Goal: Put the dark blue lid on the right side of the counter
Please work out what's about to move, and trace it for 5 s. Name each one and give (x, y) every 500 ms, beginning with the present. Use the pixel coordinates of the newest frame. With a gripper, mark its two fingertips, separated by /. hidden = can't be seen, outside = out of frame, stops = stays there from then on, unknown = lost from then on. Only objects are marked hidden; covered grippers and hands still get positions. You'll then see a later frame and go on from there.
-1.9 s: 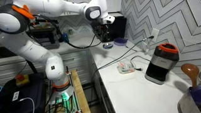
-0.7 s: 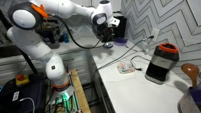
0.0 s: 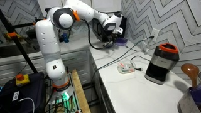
gripper: (113, 44)/(109, 39) (116, 45)/(114, 40) (116, 47)/(116, 42) (117, 47)/(117, 42) (118, 47)/(118, 43) (118, 46)/(119, 42) (117, 46)/(118, 41) (116, 48)/(117, 44) stops

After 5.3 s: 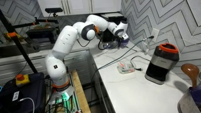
gripper: (119, 47)/(119, 43) (118, 48)/(119, 46) (119, 47)/(119, 43) (119, 45)/(119, 41) (120, 46)/(120, 42) (121, 46)/(121, 42) (121, 45)/(121, 41) (122, 45)/(122, 40) (123, 45)/(123, 41) (125, 43)/(125, 42) (124, 40)/(124, 39)

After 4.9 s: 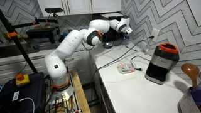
dark blue plastic lid: (123, 36) (121, 37) (118, 38) (116, 39) (113, 40) (109, 42) (107, 44) (104, 48) (102, 54) (104, 56) (106, 56)
gripper: (124, 40)/(124, 40) (122, 37)/(122, 37) (116, 38)/(116, 38) (113, 39)/(113, 39) (110, 41)/(110, 40) (103, 42)/(104, 41) (101, 43)/(102, 42) (97, 47)/(97, 47) (94, 52)/(95, 52) (98, 54)/(99, 54) (99, 54)/(99, 54)

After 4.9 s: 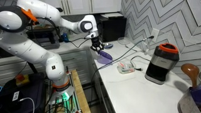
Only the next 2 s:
gripper: (99, 54)/(99, 54) (99, 54)/(99, 54) (100, 54)/(100, 54) (99, 56)/(99, 55) (96, 59)/(100, 57)

